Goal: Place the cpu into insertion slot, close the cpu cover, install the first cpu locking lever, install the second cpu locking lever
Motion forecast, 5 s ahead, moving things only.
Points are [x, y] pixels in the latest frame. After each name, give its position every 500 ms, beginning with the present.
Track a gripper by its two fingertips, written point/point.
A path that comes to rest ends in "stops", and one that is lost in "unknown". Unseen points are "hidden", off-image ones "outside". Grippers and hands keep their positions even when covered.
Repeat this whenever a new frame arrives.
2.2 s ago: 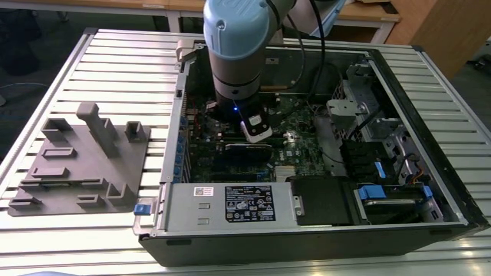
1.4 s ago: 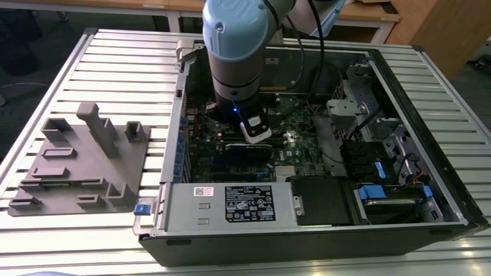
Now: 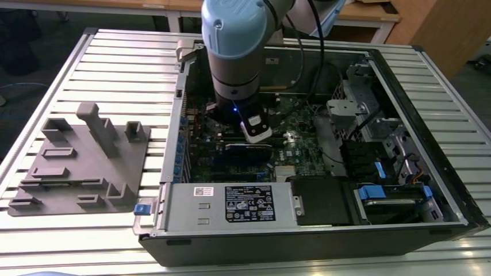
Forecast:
gripper: [238, 129]/[238, 129] [239, 125]/[238, 125] [239, 120]/[239, 120] [240, 118]/[239, 118] [240, 120]/[240, 120] [241, 124]/[241, 124] [243, 122]/[243, 122] [246, 119]/[246, 119] [250, 116]/[249, 116] [254, 114]/[253, 114] [256, 113]/[256, 113]

